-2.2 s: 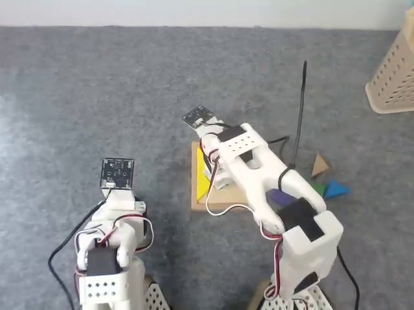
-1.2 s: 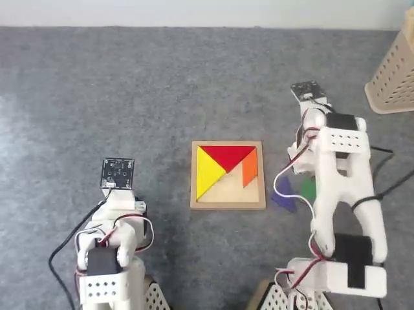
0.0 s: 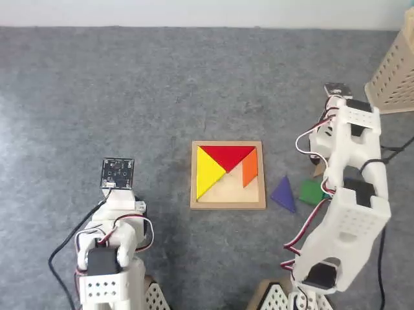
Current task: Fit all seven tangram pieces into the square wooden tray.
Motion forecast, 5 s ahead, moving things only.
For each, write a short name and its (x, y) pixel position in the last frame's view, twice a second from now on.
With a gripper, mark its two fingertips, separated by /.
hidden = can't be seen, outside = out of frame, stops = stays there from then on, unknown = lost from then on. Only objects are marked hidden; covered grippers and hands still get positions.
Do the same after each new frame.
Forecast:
small brown triangle: (320, 166) (319, 166) (319, 167) (312, 169) (306, 171) (300, 169) (293, 167) (272, 163) (246, 168) (241, 171) (239, 173)
right gripper: (315, 163)/(338, 167) (316, 163)/(335, 167) (316, 162)/(332, 167) (299, 163)/(320, 164) (306, 161)/(321, 165) (297, 160)/(312, 162) (288, 158)/(304, 159) (265, 156)/(281, 154) (239, 162)/(254, 158) (234, 165)/(249, 161) (231, 167)/(245, 162)

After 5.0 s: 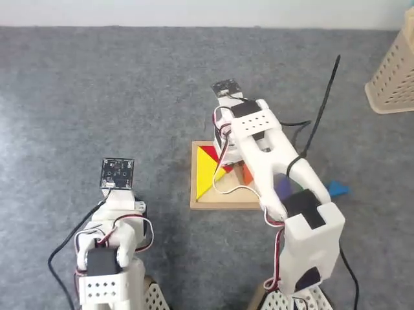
small brown triangle: (239, 173) (232, 178) (235, 179) (238, 179) (238, 178) (238, 178) (238, 176) (238, 174) stops
right gripper: (231, 167)/(245, 162) (226, 169)/(243, 163) (228, 175)/(242, 167) (239, 169)/(247, 165) (245, 166)/(252, 163) (240, 171)/(247, 168) (238, 172)/(245, 168) (241, 171)/(248, 167) (245, 168)/(252, 164) (263, 169)/(271, 165) (301, 182)/(312, 178)

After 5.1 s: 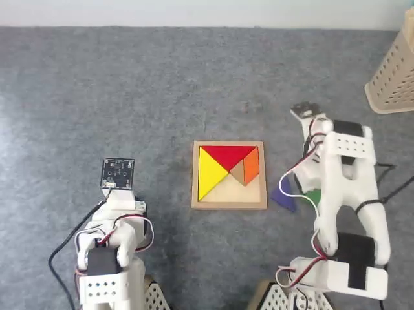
green square: (313, 195) (312, 195) (310, 194) (312, 193) hidden hidden hidden (231, 189) stops
right gripper: (309, 185)/(320, 180) (303, 196)/(325, 189) (295, 196)/(324, 199) (292, 193)/(315, 197) (256, 197)/(275, 191) (226, 200)/(243, 186) (224, 198)/(242, 184) (225, 192)/(242, 179) (228, 185)/(239, 176) (227, 184)/(238, 176) (250, 182)/(263, 174)

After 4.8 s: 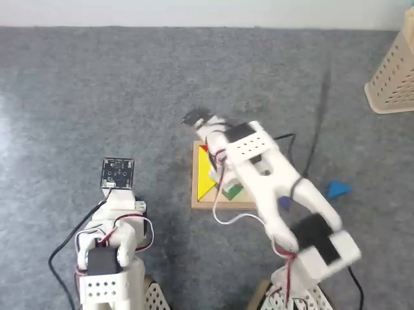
right gripper: (226, 183)/(237, 175) (287, 180)/(301, 173) (314, 194)/(343, 197) (328, 188)/(355, 199) (337, 186)/(364, 192) (342, 190)/(368, 177) (339, 195)/(363, 175) (326, 189)/(358, 187) (325, 182)/(360, 198) (324, 184)/(349, 191) (326, 181)/(345, 188)

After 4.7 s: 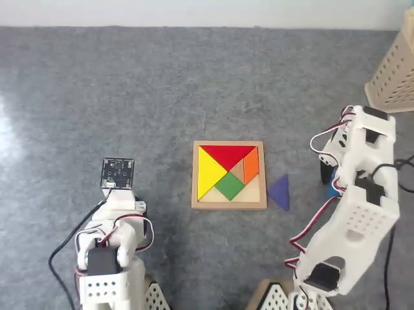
small blue triangle: (336, 187) (337, 187) (308, 170) (266, 162) (222, 171) (213, 181) (213, 181) (213, 181) stops
right gripper: (325, 182)/(345, 189) (327, 180)/(344, 187) (297, 166)/(315, 170) (253, 160)/(273, 160) (210, 166)/(229, 166) (206, 166)/(226, 165) (223, 162)/(238, 155) (233, 183)/(241, 177) (227, 192)/(234, 187) (223, 194)/(229, 188) (217, 196)/(223, 191)

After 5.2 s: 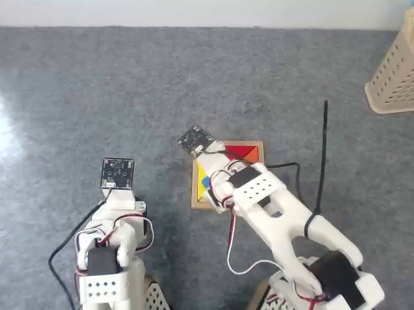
small blue triangle: (210, 184) (210, 185) (211, 186) (211, 193) (213, 194) stops
right gripper: (214, 198)/(221, 192) (214, 189)/(221, 184) (214, 181)/(221, 176) (217, 186)/(224, 181) (223, 183)/(230, 178) (225, 188)/(232, 182) (226, 193)/(232, 188) (227, 193)/(234, 188) (228, 193)/(235, 188) (228, 185)/(235, 180) (262, 185)/(270, 181)

